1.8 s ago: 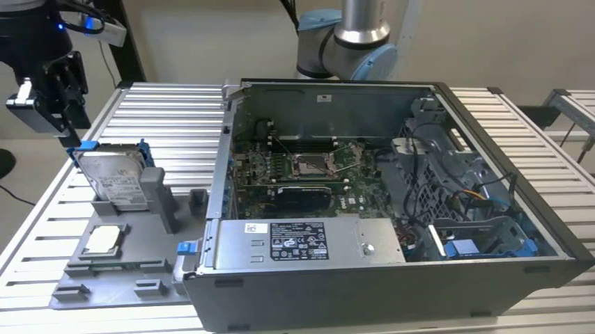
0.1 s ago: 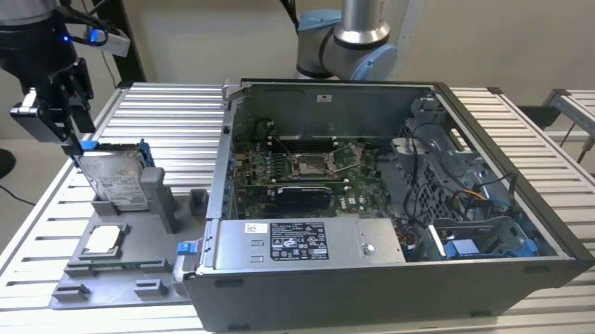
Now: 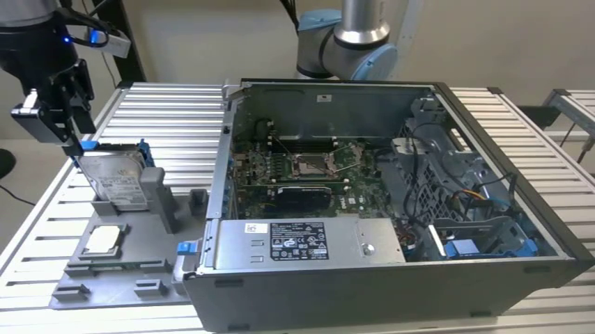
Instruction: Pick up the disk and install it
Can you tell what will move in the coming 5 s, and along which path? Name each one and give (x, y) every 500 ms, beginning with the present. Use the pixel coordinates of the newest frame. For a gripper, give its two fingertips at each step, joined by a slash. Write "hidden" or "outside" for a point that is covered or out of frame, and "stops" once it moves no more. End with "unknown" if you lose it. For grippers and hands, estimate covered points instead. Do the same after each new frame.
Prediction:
gripper: (90, 119)/(70, 158) (93, 123)/(74, 162) (96, 127)/(77, 165) (99, 131)/(80, 169) (101, 135)/(83, 174) (103, 140)/(86, 178) (105, 144)/(88, 182) (106, 144)/(89, 183) (101, 168)/(101, 168) stops

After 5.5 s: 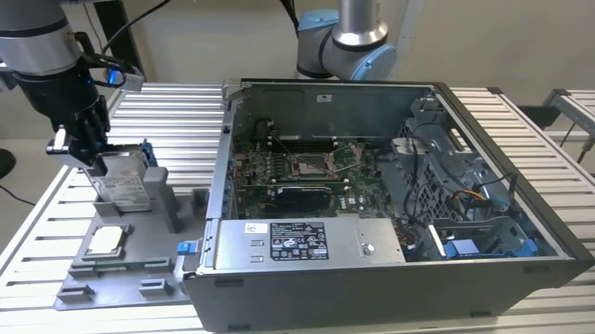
hard disk in blue caddy: (121, 177) (122, 177) (122, 177) (122, 177) (122, 177) (121, 175) (120, 172) (118, 168) (116, 164) (115, 159) (113, 155)
gripper: (104, 169)/(104, 169) (105, 169)/(105, 169) (105, 169)/(105, 169) (105, 169)/(105, 169) (104, 168)/(104, 168) (104, 166)/(104, 166) (102, 163)/(102, 163) (100, 159)/(100, 159) (97, 153)/(97, 153) (93, 147)/(93, 147) (90, 141)/(90, 141)

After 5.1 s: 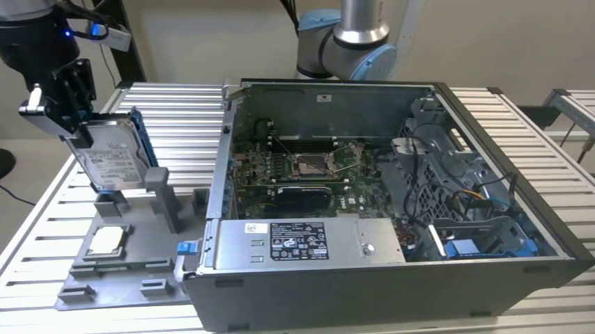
hard disk in blue caddy: (113, 154) (111, 149) (109, 144) (107, 139) (104, 132) (101, 126) (99, 120) (94, 112) (90, 103) (86, 96) (82, 88)
gripper: (90, 140)/(90, 140) (87, 136)/(87, 136) (84, 130)/(84, 130) (81, 124)/(81, 124) (77, 117)/(77, 117) (73, 109)/(73, 109) (70, 103)/(70, 103) (65, 95)/(65, 95) (60, 86)/(60, 86) (56, 78)/(56, 78) (51, 70)/(51, 70)

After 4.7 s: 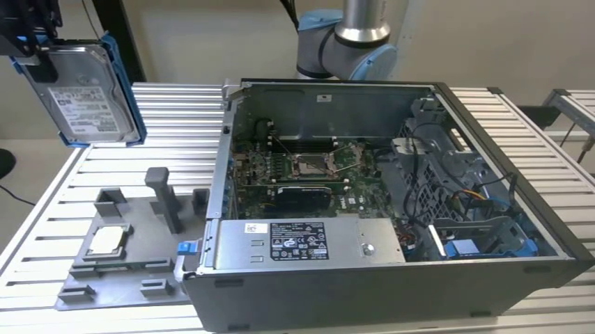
hard disk in blue caddy: (85, 94) (80, 84) (76, 74) (72, 64) (71, 63) (74, 63) (77, 63) stops
gripper: (54, 75)/(54, 75) (49, 66)/(49, 66) (43, 55)/(43, 55) (37, 43)/(37, 43) (36, 42)/(36, 42) (38, 42)/(38, 42) (44, 42)/(44, 42) (45, 42)/(45, 42) (42, 37)/(42, 37) stops

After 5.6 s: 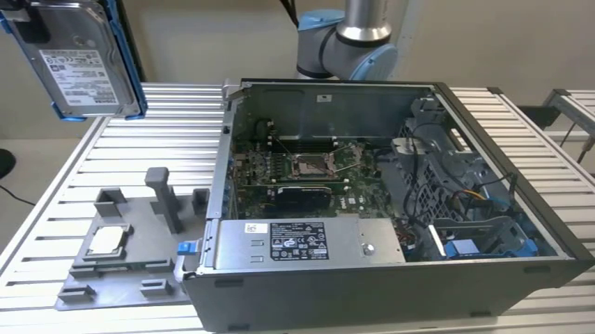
hard disk in blue caddy: (80, 58) (91, 58) (106, 59) (123, 59) (141, 59) (160, 60) (178, 60) (197, 60) (216, 60) (234, 61) (253, 61)
gripper: (47, 36)/(47, 36) (58, 36)/(58, 36) (75, 36)/(75, 36) (94, 37)/(94, 37) (115, 37)/(115, 37) (135, 37)/(135, 37) (156, 37)/(156, 37) (176, 37)/(176, 37) (195, 38)/(195, 38) (215, 38)/(215, 38) (234, 38)/(234, 38)

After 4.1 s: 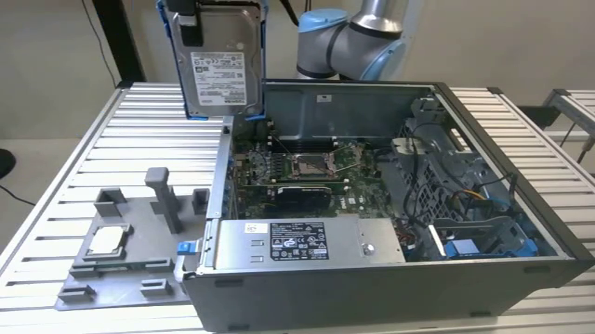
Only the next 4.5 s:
hard disk in blue caddy: (219, 60) (238, 61) (257, 61) (275, 61) (295, 62) (314, 62) (332, 62) (348, 62) (364, 63) (380, 63)
gripper: (199, 38)/(199, 38) (219, 38)/(219, 38) (238, 38)/(238, 38) (257, 38)/(257, 38) (276, 39)/(276, 39) (295, 39)/(295, 39) (314, 39)/(314, 39) (332, 39)/(332, 39) (350, 40)/(350, 40) (367, 40)/(367, 40)

